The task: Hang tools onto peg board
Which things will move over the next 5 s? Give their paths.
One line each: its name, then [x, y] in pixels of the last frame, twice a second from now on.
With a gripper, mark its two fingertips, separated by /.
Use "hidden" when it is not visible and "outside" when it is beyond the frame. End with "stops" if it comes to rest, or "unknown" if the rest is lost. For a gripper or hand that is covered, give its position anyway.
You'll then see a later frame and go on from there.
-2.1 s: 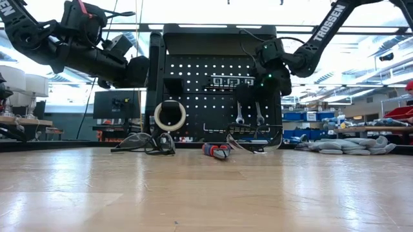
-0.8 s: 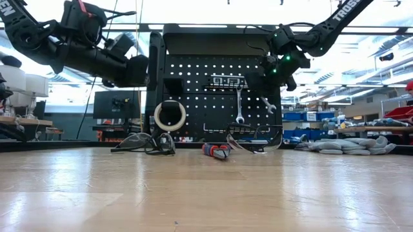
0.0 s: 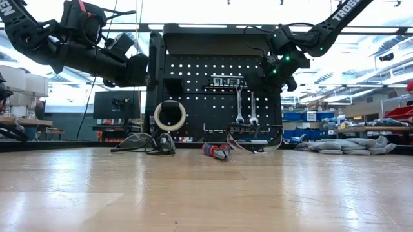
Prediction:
robot's right gripper: [254, 96]/[260, 96] [253, 90]/[260, 90] [235, 66]/[242, 66] [221, 55]/[228, 54] [224, 80]/[231, 79] [244, 86]/[251, 85] [244, 98]/[254, 97] [246, 94]/[258, 94] [246, 96]/[257, 95] [249, 100]/[255, 100] [252, 101]/[255, 101]

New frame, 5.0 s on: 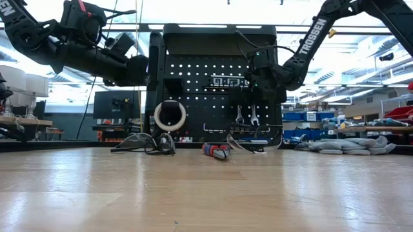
large silver wrench: [254, 106] [255, 106] [257, 105] [259, 101] [260, 98] [261, 97] [261, 95] stops
robot's right gripper: [252, 101]/[255, 101] [252, 103]/[255, 103] [252, 102]/[254, 101] [253, 97]/[256, 97] [253, 93]/[256, 93] [252, 90]/[255, 90] [253, 92]/[256, 91] [254, 89]/[257, 89] [254, 89]/[257, 88] [254, 87]/[257, 87] [256, 92]/[259, 91]

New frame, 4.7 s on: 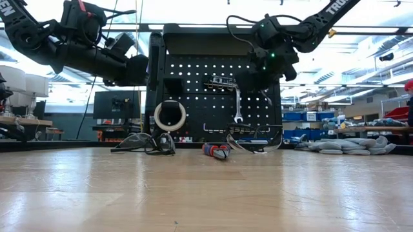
large silver wrench: [262, 94] [263, 93] [263, 93] [262, 93] [262, 93] [262, 93] [262, 93] [262, 90] [262, 81] [258, 88] [253, 145]
slotted metal tool holder: [232, 83] [232, 86] [232, 86] [232, 86] [232, 86] [233, 87] [233, 95] [228, 122] stops
robot's left gripper: [152, 83]/[159, 83] [152, 83]/[159, 83] [185, 70]/[191, 72] [217, 72]/[223, 78] [218, 72]/[222, 81] [217, 73]/[219, 78] [224, 78]/[226, 83] [220, 86]/[220, 86] stops
robot's right gripper: [255, 90]/[257, 89] [257, 91]/[258, 90] [255, 90]/[257, 89] [254, 89]/[256, 89] [253, 89]/[256, 88] [253, 88]/[255, 87] [253, 88]/[255, 88] [253, 87]/[255, 86] [251, 78]/[253, 77] [251, 80]/[252, 80] [261, 95]/[261, 96]

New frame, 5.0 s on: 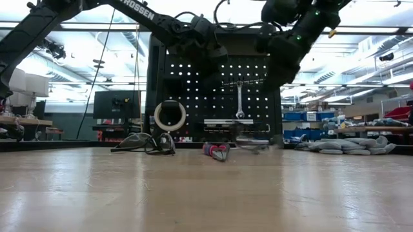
large silver wrench: [253, 145] [245, 150] stops
clear safety glasses: [256, 139] [245, 142] stops
robot's right gripper: [261, 95]/[261, 96] [270, 69]/[271, 69] [272, 61]/[275, 60] [258, 70]/[260, 68] [260, 70]/[264, 69] [255, 72]/[261, 70] [265, 75]/[271, 74] [259, 77]/[265, 75] [263, 77]/[268, 75] [261, 78]/[266, 76] [242, 57]/[248, 57]

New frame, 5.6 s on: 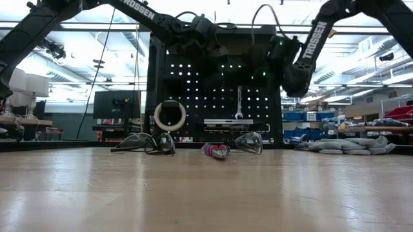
robot's left gripper: [217, 86]/[217, 86] [217, 87]/[217, 87] [217, 86]/[217, 86] [216, 87]/[217, 87] [216, 87]/[216, 88] [216, 87]/[216, 88] [216, 87]/[216, 87] [216, 87]/[216, 88] [216, 85]/[217, 87] [213, 75]/[215, 79] [211, 80]/[213, 82]
robot's right gripper: [238, 73]/[243, 72] [248, 75]/[253, 74] [250, 79]/[259, 77] [252, 78]/[259, 77] [246, 84]/[252, 81] [247, 73]/[251, 67] [250, 82]/[252, 76] [252, 83]/[253, 81] [253, 82]/[253, 82] [253, 81]/[253, 81] [255, 78]/[255, 78]

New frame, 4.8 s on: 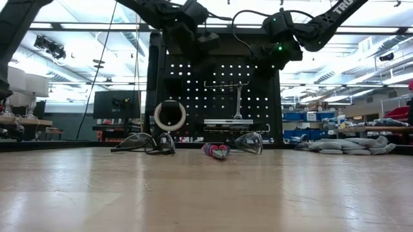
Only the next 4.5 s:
small silver wrench: [239, 102] [240, 102] [238, 104] [237, 107] [235, 111] [241, 101] [241, 100] [254, 135] [260, 149] [261, 149]
wire hook rack: [236, 84] [236, 84] [236, 87] [235, 90] [234, 95] [236, 84] [236, 86] stops
robot's left gripper: [212, 76]/[214, 79] [202, 85]/[204, 86] [194, 83]/[197, 84] [191, 86]/[194, 87] [192, 85]/[193, 86] [196, 79]/[198, 78] [202, 71]/[203, 69] stops
robot's right gripper: [254, 80]/[254, 80] [252, 81]/[253, 80] [252, 77]/[252, 76] [253, 77]/[253, 77] [251, 98]/[252, 97] [254, 79]/[255, 78] [253, 83]/[253, 82] stops

